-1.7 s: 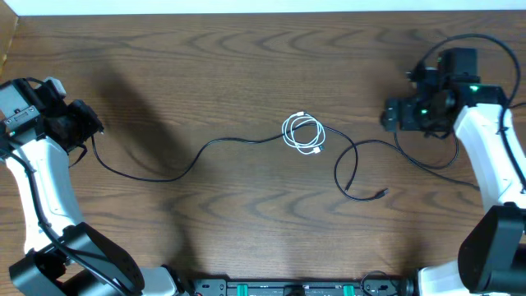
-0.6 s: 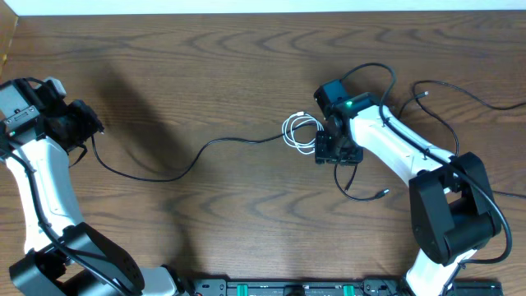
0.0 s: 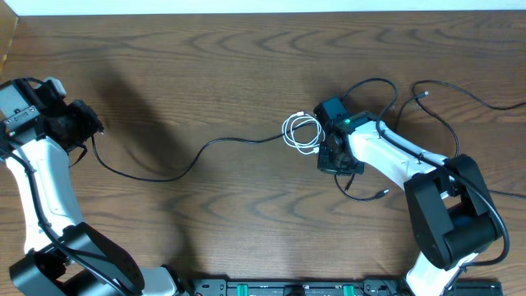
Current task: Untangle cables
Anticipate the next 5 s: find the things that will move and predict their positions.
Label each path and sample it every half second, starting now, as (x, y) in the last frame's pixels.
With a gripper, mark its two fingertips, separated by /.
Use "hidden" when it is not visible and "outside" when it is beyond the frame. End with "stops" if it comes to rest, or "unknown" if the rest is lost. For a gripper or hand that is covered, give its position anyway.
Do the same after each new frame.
robot's right gripper: (331, 169)/(335, 170) (337, 172)/(337, 172) (376, 125)/(376, 125) (397, 122)/(398, 123) (363, 131)/(374, 134) (336, 138)/(343, 140) (346, 148)/(350, 148) (364, 152)/(369, 153) (348, 146)/(350, 146) (352, 148)/(355, 148) (371, 154)/(373, 155)

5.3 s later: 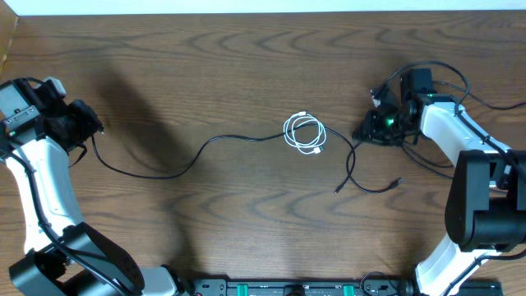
black USB cable: (444, 155) (444, 155) (444, 155) (444, 155) (445, 156) (452, 157) (467, 153) (479, 148) stops
robot's right gripper: (354, 136)/(357, 137) (362, 149)/(364, 150) (385, 158)/(387, 158) (351, 127)/(355, 129) (352, 144)/(353, 144) (384, 169)/(384, 169) (450, 167)/(450, 167) (515, 191)/(515, 191) (470, 177)/(470, 178) (416, 139)/(428, 145) (313, 140)/(341, 125)

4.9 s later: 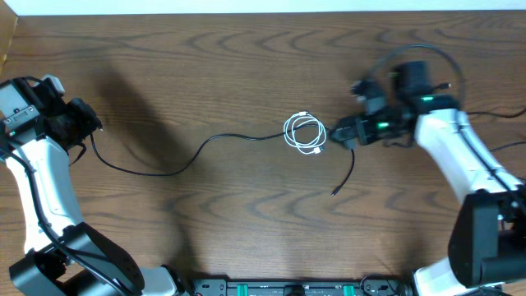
white coiled cable: (304, 132) (304, 132) (304, 134) (304, 136) (318, 139) (344, 146) (355, 158) (370, 165) (368, 172) (356, 178) (353, 179)
long black cable: (215, 138) (215, 138) (215, 138) (215, 138) (217, 134) (211, 134) (187, 154) (168, 168) (162, 173) stops
robot's left gripper: (92, 114)/(93, 114) (92, 115)/(93, 114) (92, 115)/(93, 114) (92, 114)/(93, 114) (92, 114)/(93, 114) (72, 119)/(73, 118) (30, 146)/(31, 145) outside outside outside (23, 140)/(49, 108)
robot's right gripper: (328, 136)/(356, 126) (285, 151)/(313, 132) (277, 158)/(303, 140) (280, 153)/(297, 142) (301, 144)/(301, 144) (351, 120)/(351, 120) (418, 126)/(418, 126) (464, 138)/(464, 138) (468, 139)/(471, 141) (396, 116)/(426, 124) (342, 132)/(374, 129)

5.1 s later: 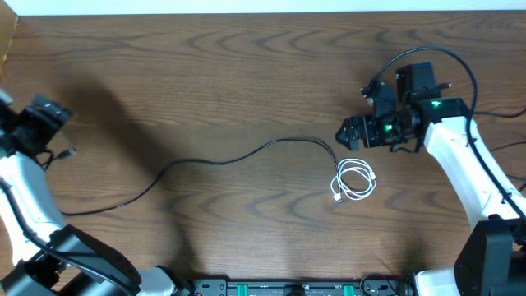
white coiled cable: (353, 179) (353, 179) (353, 179) (353, 179) (353, 179) (353, 180) (353, 181) (353, 182) (341, 175) (330, 166) (327, 163)
robot's left gripper: (35, 131)/(63, 102) (153, 110)/(186, 118) (226, 138)/(243, 166) (265, 130)/(270, 165) (286, 152)/(284, 185) (286, 157)/(284, 186) (298, 132)/(296, 163) (297, 145)/(296, 162) (291, 149)/(291, 151) (261, 123)/(261, 124) (276, 123)/(276, 124)
robot's right gripper: (337, 137)/(370, 134) (342, 160)/(377, 157) (345, 155)/(381, 152) (344, 149)/(379, 146) (343, 148)/(379, 145) (344, 151)/(380, 148) (344, 148)/(379, 145) (343, 148)/(379, 145) (343, 148)/(379, 145) (338, 154)/(371, 149) (322, 163)/(355, 159)

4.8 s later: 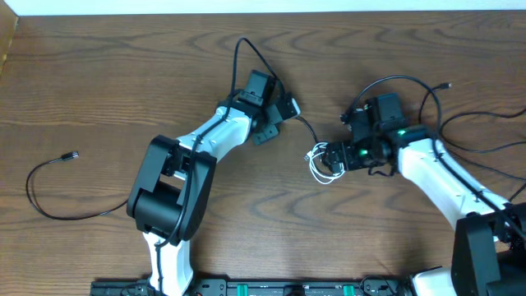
white coiled cable: (327, 163) (328, 164) (317, 141) (311, 138) (307, 137) (305, 137) (305, 137) (305, 137) (304, 137) (321, 139) (369, 142)
long black cable: (160, 173) (163, 174) (160, 168) (164, 160) (147, 172) (138, 183) (140, 185) (141, 185) (141, 185) (143, 185) (146, 185)
robot's left gripper: (269, 122)/(269, 123) (274, 122)/(275, 123) (265, 96)/(265, 97) (259, 80)/(260, 81) (211, 75)/(212, 77) (193, 86)/(194, 87) (197, 94)/(198, 95) (201, 94)/(203, 95) (201, 96)/(203, 97) (204, 97)/(205, 97) (218, 101)/(219, 102)
robot's right gripper: (323, 160)/(354, 155) (326, 164)/(350, 162) (331, 155)/(345, 156) (333, 155)/(346, 155) (318, 150)/(336, 149) (309, 149)/(331, 148) (315, 144)/(330, 145) (316, 136)/(328, 137) (323, 138)/(323, 138) (332, 147)/(332, 147) (412, 115)/(412, 115)

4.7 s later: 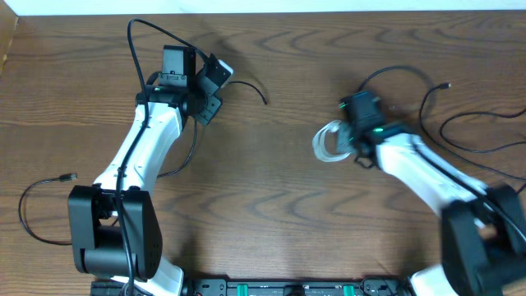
white coiled cable: (332, 141) (394, 143) (455, 146) (470, 146) stops
long black cable: (145, 185) (148, 185) (151, 185) (156, 185) (201, 158) (275, 154) (279, 141) (292, 131) (340, 129) (389, 127) (441, 114)
robot's left gripper: (210, 97)/(211, 98) (221, 104)/(222, 105) (223, 106)/(224, 107) (234, 108)/(235, 109) (275, 60)/(276, 60) (335, 38)/(336, 38) (304, 9)/(305, 9) (321, 7)/(322, 7) (291, 10)/(312, 7) (248, 60)/(270, 61) (239, 93)/(264, 103)
robot's right gripper: (353, 138)/(353, 138) (449, 119)/(449, 119) (492, 133)/(508, 145) (470, 129)/(500, 150) (399, 116)/(429, 127) (328, 122)/(357, 116) (310, 113)/(330, 102) (301, 108)/(314, 101) (327, 94)/(327, 94) (454, 49)/(454, 49) outside

